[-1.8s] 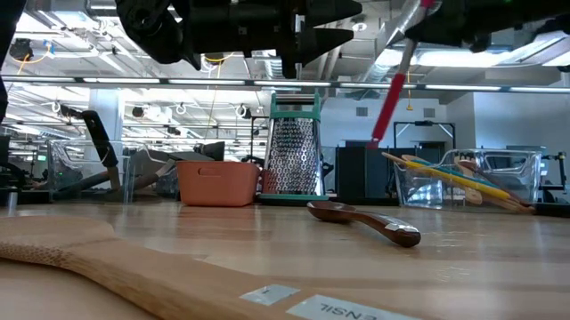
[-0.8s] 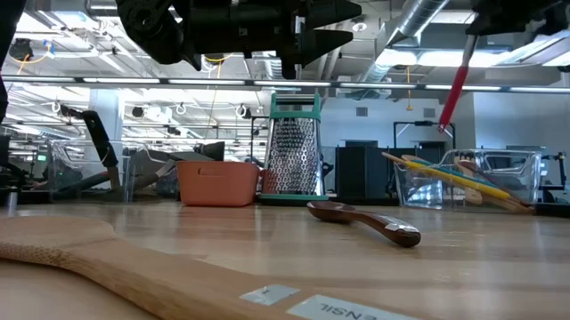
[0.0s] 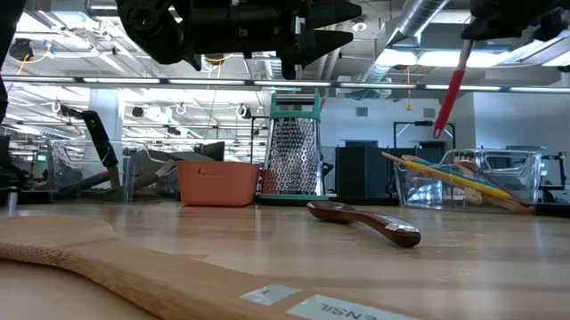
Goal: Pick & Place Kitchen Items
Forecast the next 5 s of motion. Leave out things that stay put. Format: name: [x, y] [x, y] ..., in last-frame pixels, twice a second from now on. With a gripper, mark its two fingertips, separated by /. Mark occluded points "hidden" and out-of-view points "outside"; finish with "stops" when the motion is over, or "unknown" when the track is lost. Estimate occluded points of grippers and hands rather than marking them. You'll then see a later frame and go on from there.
red-handled metal utensil: [461, 68] [451, 72] [440, 77] [429, 82] [450, 114] [452, 137] [449, 157] [447, 169] stops
robot's right gripper: [464, 35]/[468, 36] [434, 13]/[436, 16] [399, 13]/[401, 15] [422, 58]/[424, 59] [443, 89]/[446, 90] [434, 122]/[437, 123] [430, 148]/[434, 149] [426, 134]/[440, 138] [432, 62]/[440, 69] [436, 55]/[436, 55] [428, 127]/[428, 127]

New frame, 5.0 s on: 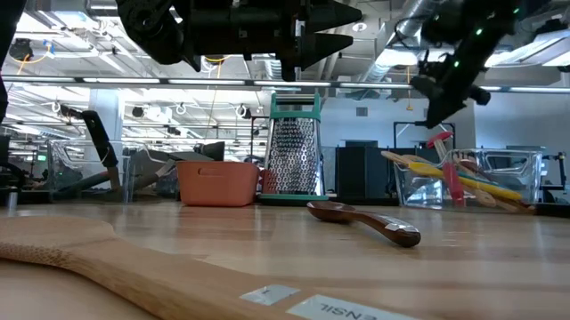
robot's left gripper: [352, 36]/[360, 13] [353, 40]/[360, 18] [353, 42]/[360, 20] [353, 43]/[360, 21] [351, 46]/[359, 26] [351, 46]/[359, 26] [351, 41]/[359, 19] outside outside [267, 25]/outside [284, 45]/[278, 20]
robot's right gripper: [428, 127]/[428, 127] [438, 155]/[438, 155] [443, 151]/[443, 151] [445, 154]/[445, 154] [402, 100]/[402, 100] outside outside outside outside outside outside

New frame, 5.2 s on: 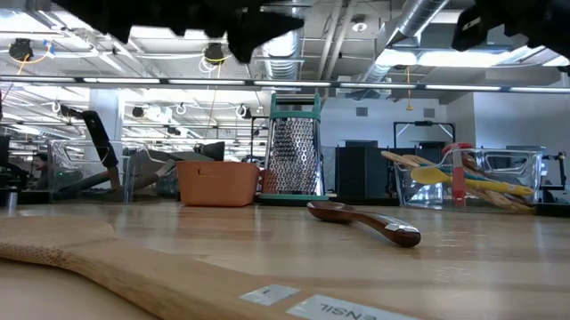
dark wooden spoon: [363, 220] [363, 220] [363, 220] [364, 220] [370, 220] [418, 217] [426, 214] stops
robot's left gripper: [300, 24]/outside outside [309, 128]/[309, 113] [346, 192]/[346, 192] [344, 209]/[344, 209] [395, 211]/[395, 211] [431, 219]/[431, 219] [401, 78]/[401, 78] [227, 33]/[227, 33] [191, 5]/[191, 5] [191, 3]/[191, 3]
robot's right gripper: outside outside outside outside outside outside outside outside [429, 22]/[429, 22] [404, 71]/[404, 71] [417, 105]/[417, 105]

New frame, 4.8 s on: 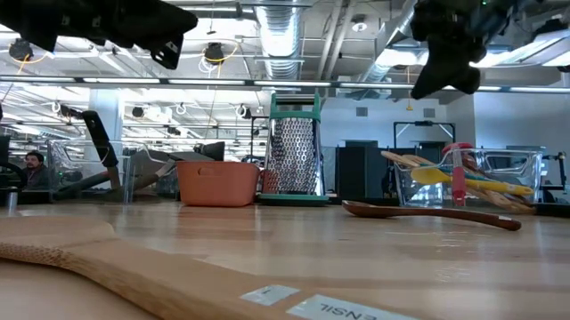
dark wooden spoon: [430, 213] [430, 213] [430, 213] [430, 213] [430, 213] [430, 213] [430, 213] [431, 213] [431, 213] [429, 213] [414, 180]
robot's left gripper: [193, 19]/[193, 19] outside outside outside outside outside [189, 3]/[189, 2] stops
robot's right gripper: [413, 96]/[413, 96] [421, 123]/[421, 123] [429, 155]/[429, 155] [444, 160]/[444, 160] [440, 118]/[440, 118] [433, 115]/[433, 115] [437, 166]/[446, 166] [441, 215]/[449, 209] [431, 222]/[435, 219] [431, 221]/[432, 220] [416, 206]/[417, 206]

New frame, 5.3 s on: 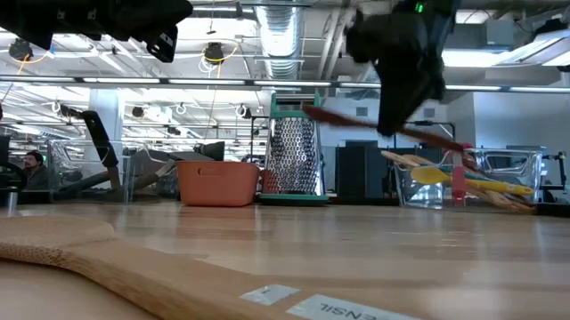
dark wooden spoon: [392, 132] [404, 63] [415, 60] [422, 94] [437, 136] [439, 151] [442, 166] [443, 172] stops
robot's left gripper: [188, 7]/[188, 6] [188, 8]/[188, 8] [188, 8]/[188, 8] [188, 8]/[188, 8] [188, 8]/[188, 8] [188, 8]/[188, 8] [188, 8]/[188, 8] [188, 8]/[188, 8] [188, 8]/[188, 8] [188, 8]/[188, 8] [159, 66]/[159, 65]
robot's right gripper: [384, 140]/[386, 141] [403, 71]/[406, 72] [416, 60]/[419, 61] [421, 100]/[423, 100] [428, 139]/[430, 138] [436, 159]/[439, 159] [439, 170]/[444, 170] [422, 136]/[439, 138] [392, 71]/[398, 80] [391, 30]/[391, 30] [367, 93]/[367, 93]

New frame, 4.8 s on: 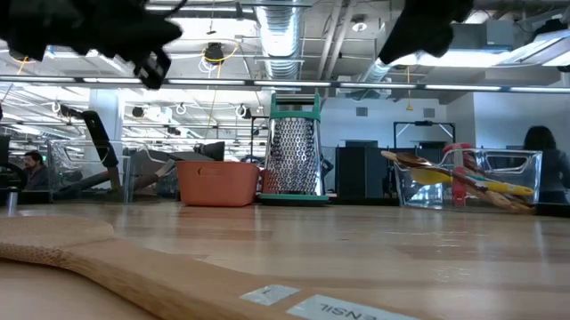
light wooden spatula: [165, 277] [165, 277] [165, 277] [165, 277] [165, 277] [165, 277] [165, 277] [282, 252] [296, 238] [277, 227] [265, 220]
robot's left gripper: [180, 26]/[179, 25] [120, 88]/[120, 87] [70, 20]/[69, 18] [73, 94]/[72, 93] [104, 7]/[103, 7] [144, 28]/[144, 27] [23, 202]/[22, 201] [226, 271]/[226, 271] [280, 264]/[280, 264] [262, 268]/[262, 268] [233, 131]/[233, 131]
robot's right gripper: [384, 59]/[384, 59] [362, 143]/[362, 143] [341, 103]/[341, 103] [336, 105]/[336, 105] [325, 109]/[325, 109] [316, 94]/[316, 94] [307, 84]/[307, 84] [304, 81]/[304, 81] [315, 82]/[315, 82] [319, 85]/[319, 85] [322, 87]/[322, 87]

